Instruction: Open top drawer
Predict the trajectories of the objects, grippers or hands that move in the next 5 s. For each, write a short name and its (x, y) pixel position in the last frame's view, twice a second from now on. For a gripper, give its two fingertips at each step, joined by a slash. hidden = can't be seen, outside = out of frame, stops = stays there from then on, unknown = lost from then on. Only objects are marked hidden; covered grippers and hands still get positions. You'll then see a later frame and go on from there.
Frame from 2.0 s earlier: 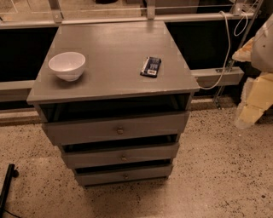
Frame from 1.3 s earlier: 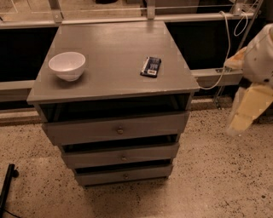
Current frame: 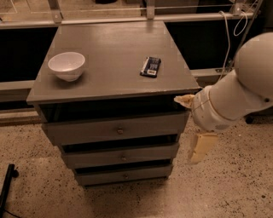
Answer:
robot gripper with tan fingers: (174, 99)/(192, 162) (163, 108)/(183, 167) (152, 116)/(175, 172) (142, 121)/(166, 173) (140, 116)/(160, 163) (142, 110)/(158, 153) (146, 107)/(157, 149) (147, 112)/(152, 141) (147, 114)/(152, 142) (147, 116)/(154, 148) (146, 117)/(156, 154)

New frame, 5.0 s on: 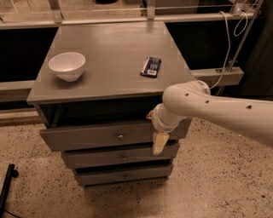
grey wooden drawer with knob: (116, 122) (116, 122) (116, 122) (117, 124) (117, 129) (117, 129) (117, 129) (117, 130) (117, 130) (117, 136) (117, 138)
robot gripper with tan fingers: (146, 117)/(156, 154) (146, 110)/(154, 151) (146, 113)/(152, 145) (147, 119)/(151, 141) (150, 129)/(152, 142) (148, 118)/(158, 153) (148, 111)/(161, 158) (148, 117)/(160, 156) (149, 128)/(156, 154) (150, 140)/(155, 154) (148, 137)/(154, 150)

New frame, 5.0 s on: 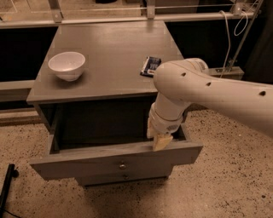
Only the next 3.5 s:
grey wooden drawer with knob: (117, 138) (117, 138) (117, 138) (117, 139) (118, 141) (118, 143) (118, 145) (118, 146)
robot gripper with tan fingers: (148, 137)/(154, 150) (142, 129)/(145, 136) (137, 131)/(138, 134) (136, 139)/(137, 143) (135, 146)/(136, 149) (138, 150)/(139, 153) (139, 153)/(141, 157) (143, 153)/(145, 156)

